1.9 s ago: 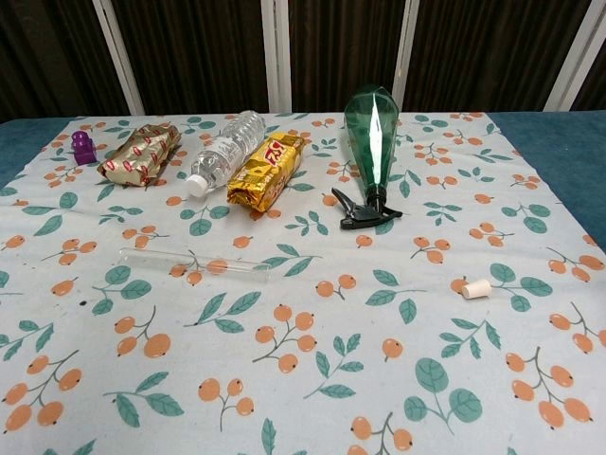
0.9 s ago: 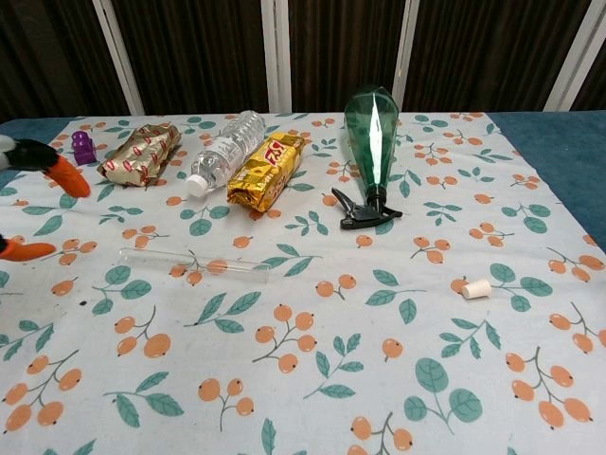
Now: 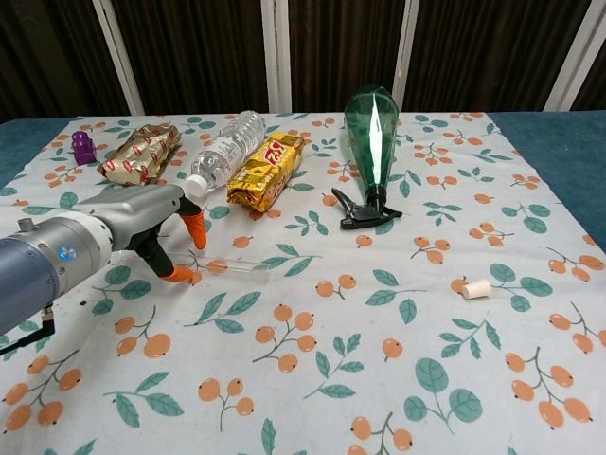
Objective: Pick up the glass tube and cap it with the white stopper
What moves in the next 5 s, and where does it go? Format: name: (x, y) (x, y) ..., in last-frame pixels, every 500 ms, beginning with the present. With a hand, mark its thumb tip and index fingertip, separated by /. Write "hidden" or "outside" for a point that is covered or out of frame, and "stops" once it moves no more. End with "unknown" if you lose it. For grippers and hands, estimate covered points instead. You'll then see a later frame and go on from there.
clear glass tube: (194, 264) (196, 261) (208, 245) (210, 232) (211, 219) (218, 183) (218, 157) (220, 151) (221, 151) (218, 151) (214, 152)
left robot hand: (192, 274)/(202, 247) (199, 270)/(204, 251) (210, 255)/(212, 237) (209, 242)/(212, 224) (209, 229)/(211, 211) (214, 194)/(216, 175) (213, 168)/(216, 149) (217, 163)/(219, 144) (219, 162)/(220, 143) (214, 161)/(217, 142) (210, 162)/(213, 143)
right robot hand: outside outside outside outside outside (557, 279)/(532, 222) (535, 284)/(511, 236) (514, 296)/(491, 257) (501, 302)/(482, 269) (492, 303)/(477, 275) (487, 301)/(477, 279)

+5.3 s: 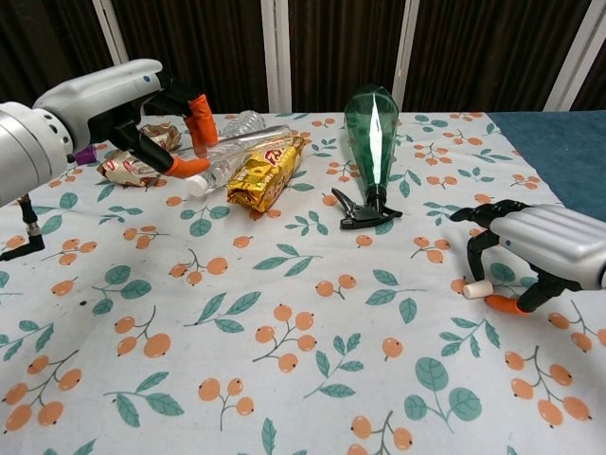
clear glass tube: (211, 154) (215, 157) (237, 174) (283, 180) (294, 173) (299, 173) (308, 173) (315, 173) (319, 175) (316, 180) (316, 181)
white stopper: (478, 289) (487, 268) (526, 167) (517, 95) (473, 93) (426, 104) (408, 111) (402, 118) (403, 119) (403, 121) (402, 127)
left robot hand: (208, 163)/(211, 144) (212, 168)/(215, 149) (238, 185)/(237, 168) (289, 188)/(283, 173) (300, 179)/(294, 166) (306, 179)/(300, 166) (315, 178)/(307, 166) (322, 178)/(314, 166) (325, 180)/(318, 168) (323, 186)/(315, 174) (324, 186)/(315, 175)
right robot hand: (486, 300)/(479, 280) (495, 278)/(490, 259) (531, 178)/(530, 157) (523, 107)/(522, 83) (480, 104)/(477, 81) (433, 114)/(429, 92) (416, 120)/(410, 98) (411, 127)/(405, 106) (411, 130)/(405, 108) (412, 130)/(405, 109) (411, 136)/(405, 115)

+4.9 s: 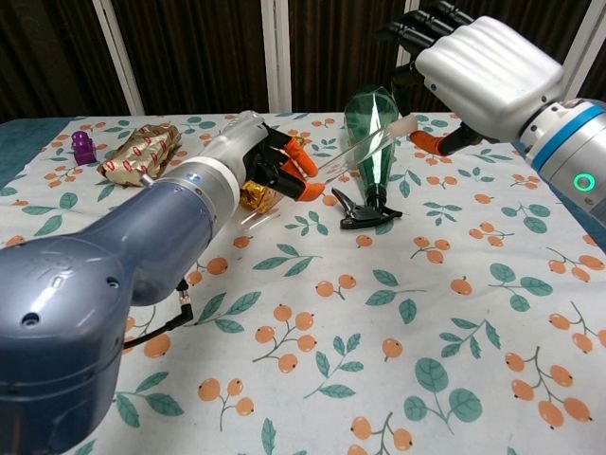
clear glass tube: (316, 180) (316, 182) (318, 183) (319, 186) (321, 188) (322, 191) (324, 191) (327, 189) (325, 188) (322, 189) (310, 198)
white stopper: (402, 126) (402, 128) (404, 129) (404, 129) (404, 134) (401, 137) (399, 136) (401, 137) (401, 138) (400, 147) (392, 177)
left robot hand: (324, 186)/(315, 174) (324, 187)/(315, 176) (326, 188)/(317, 177) (328, 191)/(318, 180) (330, 193)/(319, 182) (331, 195)/(319, 185) (332, 196)/(319, 187) (336, 195)/(326, 183) (335, 194)/(325, 182) (331, 195)/(321, 184) (316, 204)/(309, 190)
right robot hand: (411, 136)/(405, 115) (411, 137)/(405, 117) (412, 138)/(405, 117) (413, 137)/(406, 117) (412, 142)/(406, 122) (410, 145)/(403, 124) (410, 143)/(402, 123) (410, 143)/(402, 124) (410, 145)/(402, 126) (421, 144)/(380, 84) (447, 142)/(401, 60)

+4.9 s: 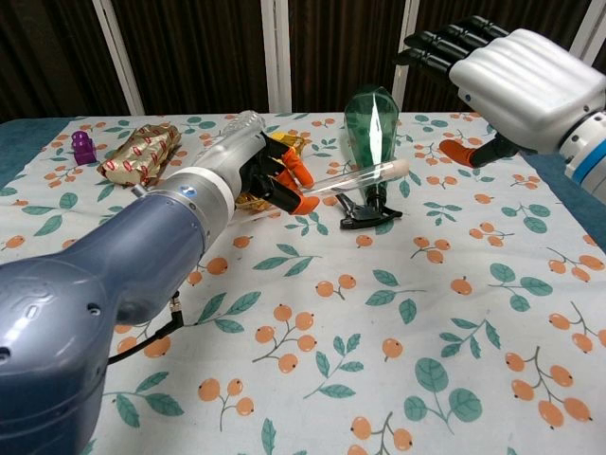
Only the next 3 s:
clear glass tube: (312, 194) (298, 211) (282, 256) (265, 281) (253, 296) stops
white stopper: (394, 170) (386, 205) (375, 258) (359, 284) (347, 295) stops
left robot hand: (318, 199)/(311, 186) (308, 222)/(303, 207) (295, 265)/(291, 247) (278, 288)/(275, 270) (259, 300)/(257, 279) (231, 283)/(233, 251) (195, 223)/(199, 176)
right robot hand: (440, 144)/(395, 62) (472, 134)/(427, 51) (491, 123)/(451, 38) (501, 118)/(463, 31) (507, 115)/(471, 23) (525, 115)/(496, 12) (579, 130)/(568, 8)

